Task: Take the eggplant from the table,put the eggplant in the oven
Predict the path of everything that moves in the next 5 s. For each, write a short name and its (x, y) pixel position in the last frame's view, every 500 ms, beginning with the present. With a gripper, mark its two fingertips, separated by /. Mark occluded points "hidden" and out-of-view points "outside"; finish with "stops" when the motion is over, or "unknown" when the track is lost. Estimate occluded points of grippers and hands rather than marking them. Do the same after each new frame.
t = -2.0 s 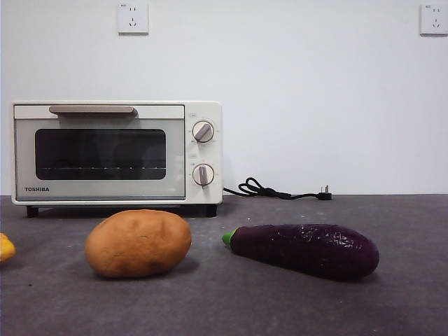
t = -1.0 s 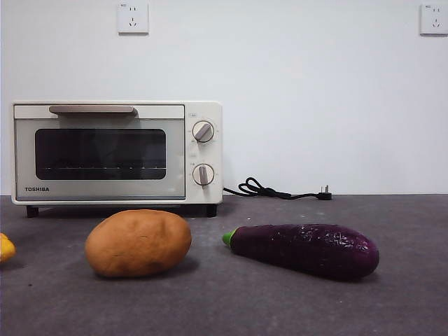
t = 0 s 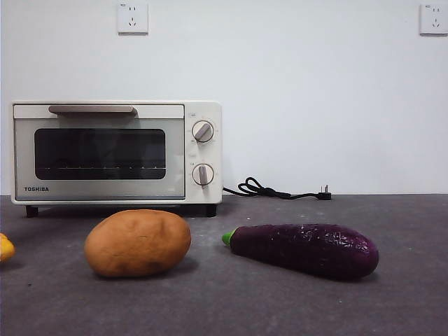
oven door with glass window: (99, 152) (99, 152) (99, 152) (99, 152) (99, 152) (99, 152) (99, 152) (99, 152) (97, 152) (94, 153) (90, 157)
left gripper: outside outside (44, 8)/(46, 5) (47, 65)/(49, 62) (58, 87)/(60, 84) (64, 101)/(67, 98) (77, 105)/(80, 101) (90, 106)/(93, 103) (108, 109)/(111, 105) (125, 115)/(128, 111) (122, 110)/(126, 106)

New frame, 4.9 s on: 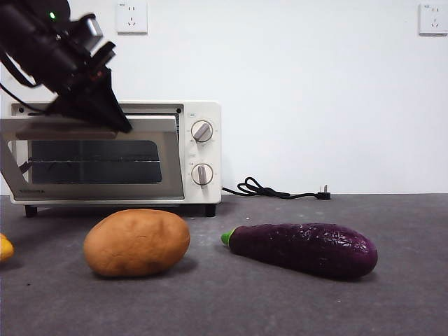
purple eggplant: (307, 250) (307, 250) (307, 250) (307, 250) (307, 250) (307, 250) (307, 250) (307, 250) (307, 250) (307, 250) (306, 236)
oven door with glass window: (90, 158) (92, 155) (92, 155) (92, 155) (87, 164) (80, 192) (78, 209) stops
left gripper: (128, 132)/(132, 128) (108, 54)/(111, 49) outside outside outside outside outside outside outside outside outside
right gripper: outside outside outside outside outside outside (331, 24)/(390, 36) (303, 106)/(369, 139) (312, 215)/(381, 234) (321, 244)/(372, 247) (331, 237)/(366, 231)

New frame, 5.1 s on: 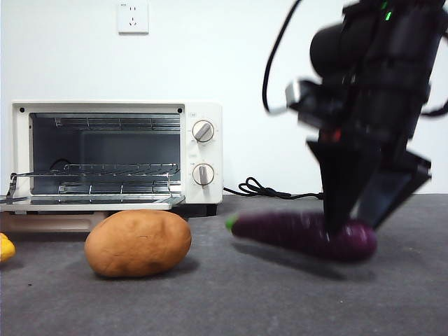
purple eggplant: (306, 234) (207, 79) (105, 106) (102, 145) (141, 148) (139, 160) stops
right gripper: (332, 236)/(365, 229) (222, 68)/(258, 91) (107, 92)/(130, 122) (93, 133)/(109, 156) (126, 132)/(138, 153) (115, 105)/(129, 135) (105, 61)/(125, 92) outside outside outside outside

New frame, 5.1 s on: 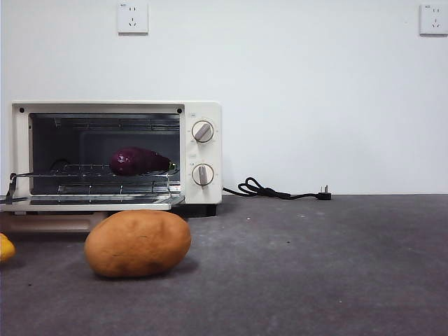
purple eggplant: (141, 162) (141, 162) (141, 162) (141, 162) (141, 162) (141, 162) (141, 162) (141, 162) (141, 162) (142, 159) (146, 154)
oven door with glass window: (78, 209) (78, 209) (78, 209) (78, 209) (78, 209) (78, 209) (78, 209) (78, 209) (78, 208) (80, 198) (84, 176)

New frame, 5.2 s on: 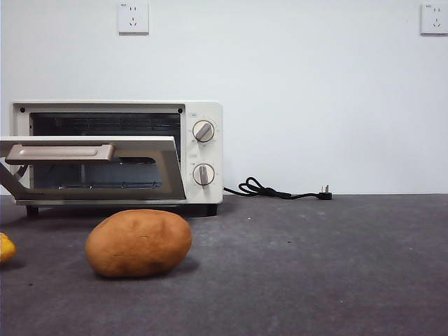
purple eggplant: (147, 152) (150, 151) (156, 155) stops
oven door with glass window: (85, 167) (91, 157) (98, 151) stops
left gripper: outside outside (31, 136)/(32, 132) (34, 120)/(36, 116) (37, 88)/(38, 85) (40, 28)/(43, 24) outside outside outside outside outside

